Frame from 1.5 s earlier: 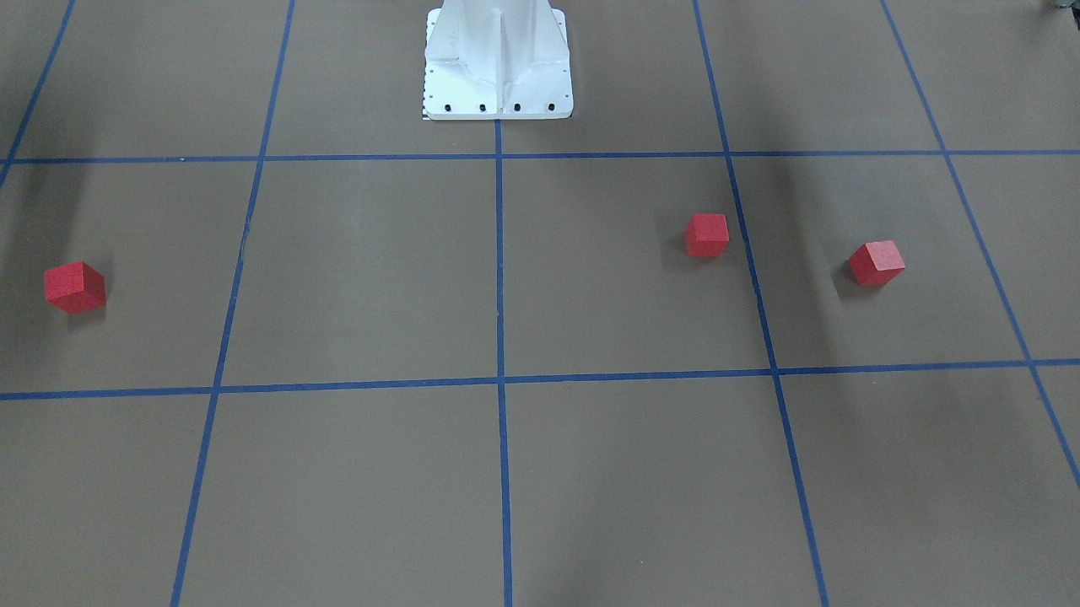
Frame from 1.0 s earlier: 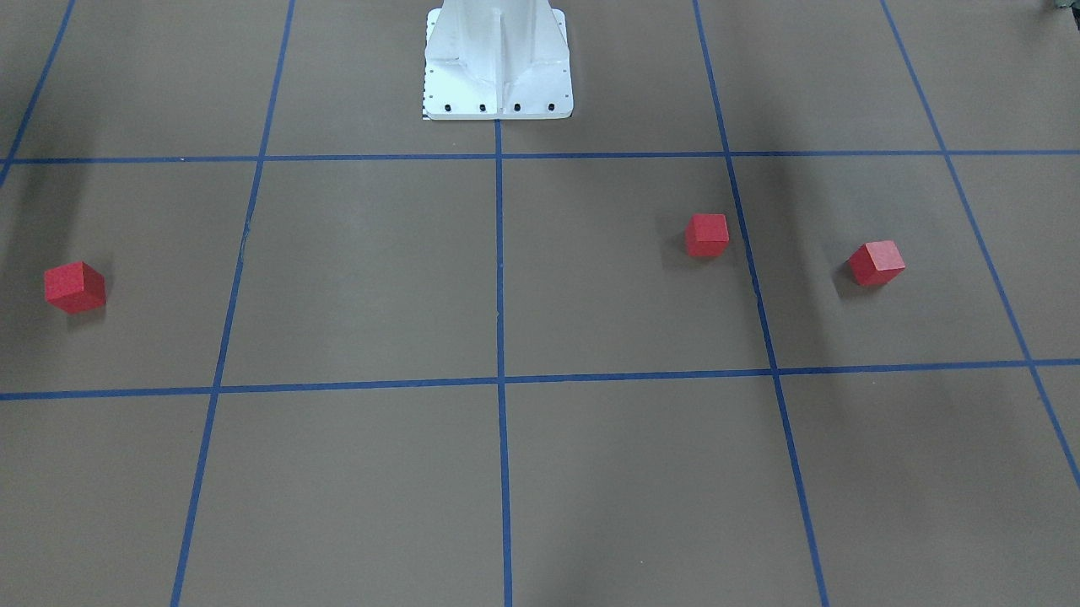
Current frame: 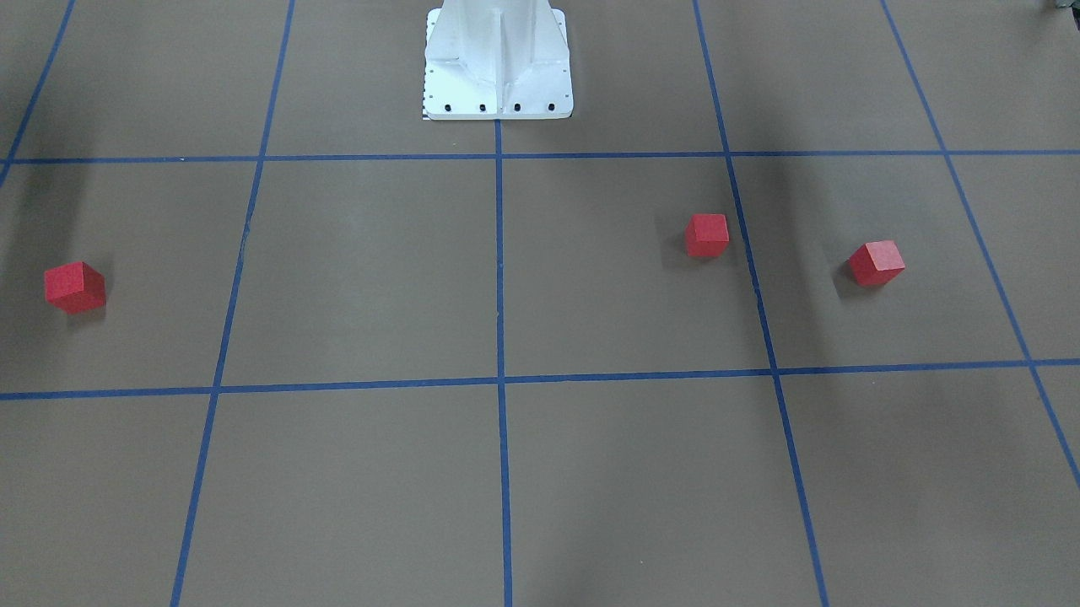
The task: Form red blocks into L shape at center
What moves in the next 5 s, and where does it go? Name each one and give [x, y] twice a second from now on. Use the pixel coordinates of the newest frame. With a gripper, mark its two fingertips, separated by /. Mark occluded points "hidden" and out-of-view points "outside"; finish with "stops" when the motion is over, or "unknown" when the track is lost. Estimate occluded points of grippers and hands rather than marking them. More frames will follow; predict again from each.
red block: [707, 234] [707, 234] [707, 234] [707, 234] [707, 234] [707, 234] [707, 234] [707, 234] [700, 231] [691, 227] [648, 246]
robot's left gripper: outside outside outside [1051, 250]/[983, 239] [903, 246]/[839, 238] [766, 230]/[708, 230] [741, 228]/[685, 232] [739, 233]/[684, 237] [736, 235]/[683, 240] [723, 241]/[687, 245] [680, 236]/[647, 237]

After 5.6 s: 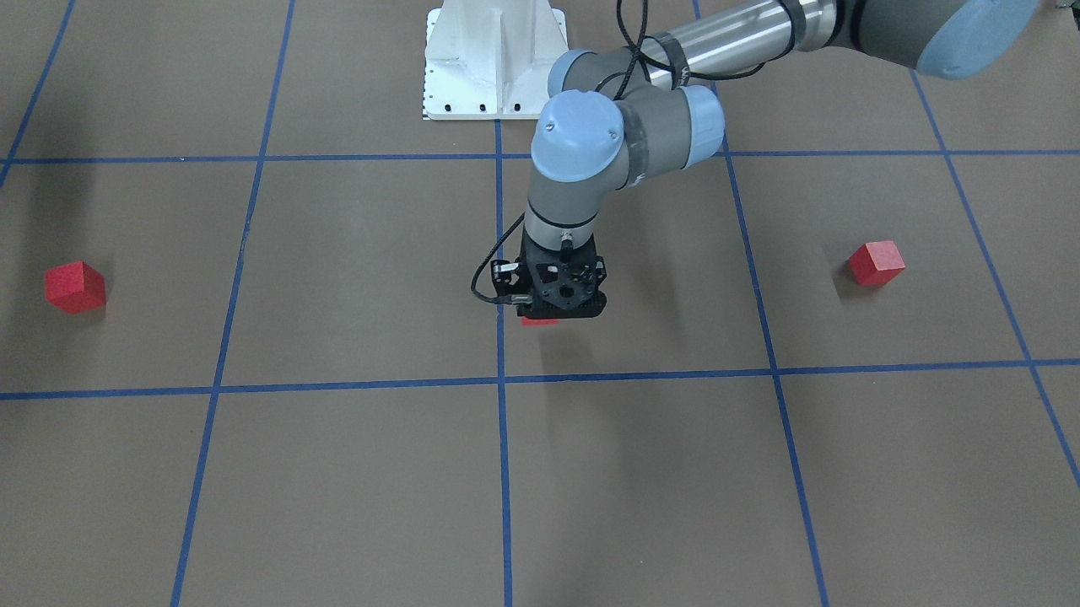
red block: [540, 305] [518, 311] [508, 313] stops
robot's left gripper: [562, 309]/[525, 310] [526, 320]/[490, 322] [524, 320]/[489, 321] [520, 319]/[485, 320] [525, 318]/[479, 319] [536, 322]/[472, 323] [609, 316]/[541, 316] [638, 314]/[568, 312] stops
robot's right gripper: outside outside outside outside outside outside [7, 256]/outside [61, 277]/outside [86, 277]/[21, 293] [96, 277]/[33, 292] [98, 281]/[51, 294]

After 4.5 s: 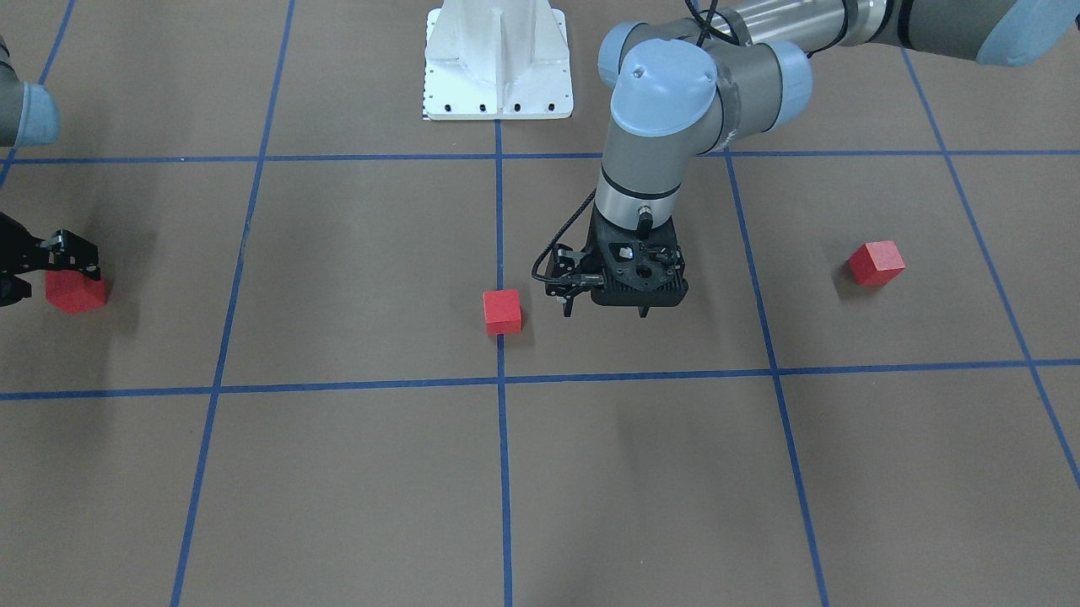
red block: [74, 287] [88, 301] [102, 314] [213, 336] [339, 347] [430, 299] [471, 261] [504, 235] [501, 263] [501, 270] [500, 276]
robot's left gripper: [639, 314]/[570, 313] [640, 314]/[571, 313] [662, 301]/[593, 299] [768, 268]/[701, 262] [837, 256]/[770, 249] [845, 257]/[777, 250] [847, 258]/[779, 252] [847, 259]/[779, 253] stops
robot's right gripper: [96, 277]/[33, 292] [98, 282]/[52, 294] [117, 304]/[80, 316] [205, 347]/[162, 357] [366, 347]/[322, 352] [466, 277]/[427, 281] [511, 234]/[476, 236] [519, 233]/[486, 236] [515, 263]/[481, 265] [509, 273]/[475, 275] [513, 276]/[480, 278]

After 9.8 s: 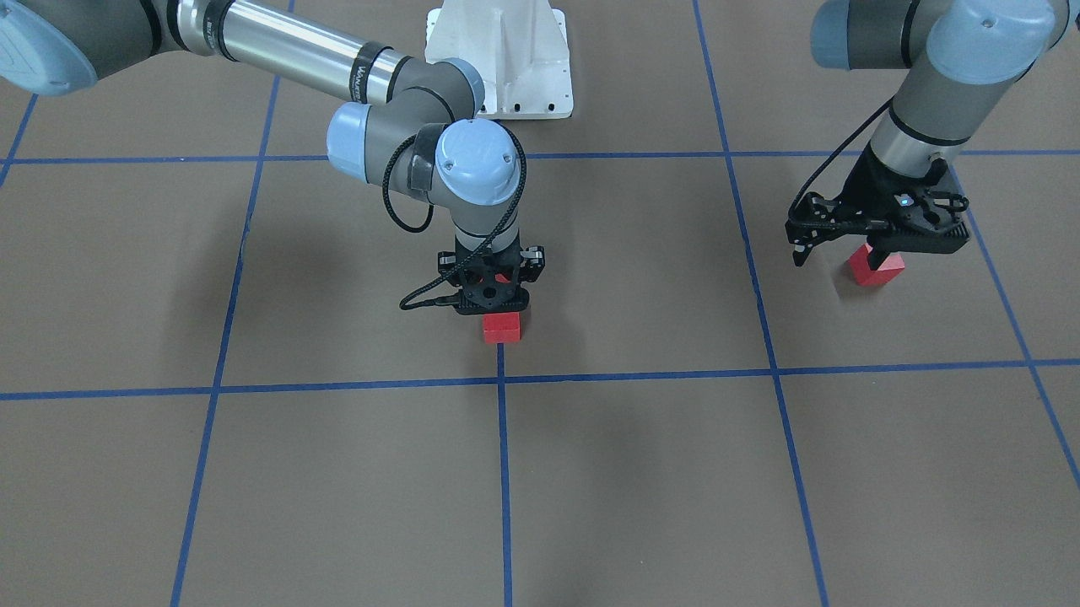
red block: [876, 263] [876, 263] [876, 263] [876, 263] [876, 263] [876, 263] [876, 263] [876, 263] [876, 263] [873, 272] [867, 288]
robot's left gripper: [868, 266]/[799, 262] [868, 266]/[799, 262] [871, 266]/[802, 262] [900, 255]/[835, 255] [934, 250]/[875, 250] [934, 259]/[880, 263] [929, 268]/[876, 273] [923, 267]/[871, 273] [909, 269]/[857, 274] [893, 274]/[858, 277] [908, 282]/[877, 286]
robot's right gripper: [512, 291]/[478, 294] [517, 292]/[475, 295] [527, 292]/[471, 296] [474, 314]/[401, 315] [302, 384]/[221, 396] [260, 389]/[181, 404] [252, 389]/[172, 403] [245, 389]/[165, 404] stops

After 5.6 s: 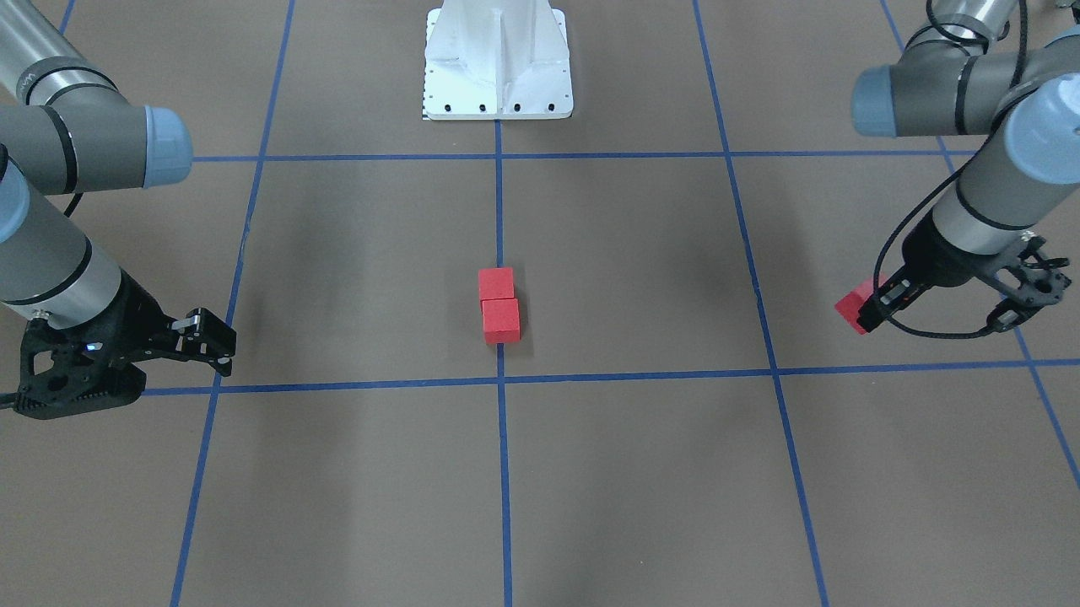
red block: [861, 307] [741, 310] [631, 313] [605, 322] [580, 331] [561, 335] [552, 328] [544, 321] [538, 317] stops
robot's left gripper: [884, 306]/[859, 326] [737, 296]/[727, 327] [639, 302]/[637, 335] [601, 315]/[600, 349] [590, 319]/[594, 351] [568, 318]/[572, 350] [557, 310]/[560, 342] [553, 304]/[555, 335] [551, 302]/[553, 333] stops
robot's right gripper: [226, 368]/[147, 382] [218, 333]/[140, 348] [216, 323]/[139, 339] stops

